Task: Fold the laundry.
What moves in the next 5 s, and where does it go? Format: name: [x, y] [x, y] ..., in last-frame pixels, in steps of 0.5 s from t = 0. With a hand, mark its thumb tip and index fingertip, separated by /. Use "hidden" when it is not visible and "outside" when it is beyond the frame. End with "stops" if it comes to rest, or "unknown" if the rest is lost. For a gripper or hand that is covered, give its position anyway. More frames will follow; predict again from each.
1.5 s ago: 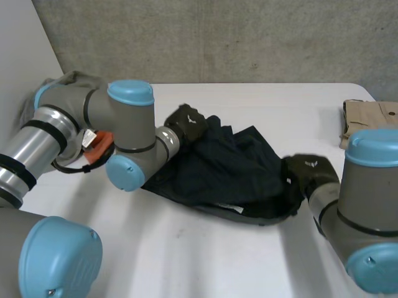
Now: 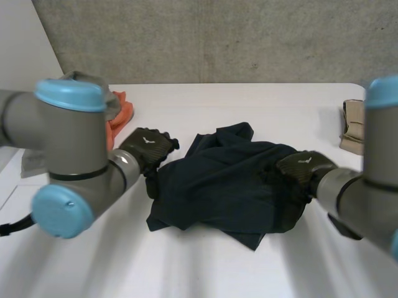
dark navy shorts: [225, 185] [205, 161] [185, 137] [180, 136] [184, 149] [185, 150] [189, 129] [199, 87] [207, 84] [210, 140] [213, 196]
left gloved robot hand: [153, 196]/[177, 147] [126, 123]/[146, 89] [98, 51]/[115, 32] [104, 88]/[119, 63] [132, 198]/[145, 153] [137, 221]/[147, 188] [136, 186]/[142, 171] outside outside outside [130, 211]/[164, 160]
right gloved robot hand: [285, 219]/[261, 174] [289, 149]/[271, 115] [293, 80]/[281, 56] [288, 102]/[274, 74] [275, 184]/[255, 145] [263, 183]/[247, 151] [257, 164]/[248, 143] outside outside outside [297, 251]/[282, 233]

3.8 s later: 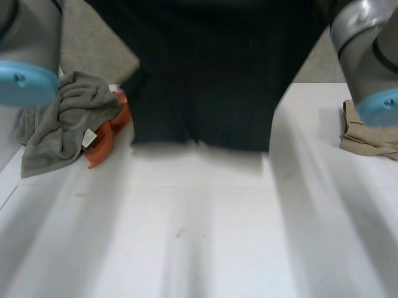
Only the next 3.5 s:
dark navy shorts: [205, 62] [209, 118] [212, 174] [215, 219] [215, 219] [214, 218] [213, 216] [212, 215]
left gloved robot hand: outside outside outside [134, 207]/[165, 160] [152, 186]/[171, 162] [155, 199]/[169, 183] [149, 234]/[161, 216] [143, 268]/[154, 249]
right gloved robot hand: outside outside outside [297, 250]/[281, 232] [294, 245]/[275, 225] [294, 239]/[275, 217] [298, 232]/[278, 208] [301, 225]/[282, 199]

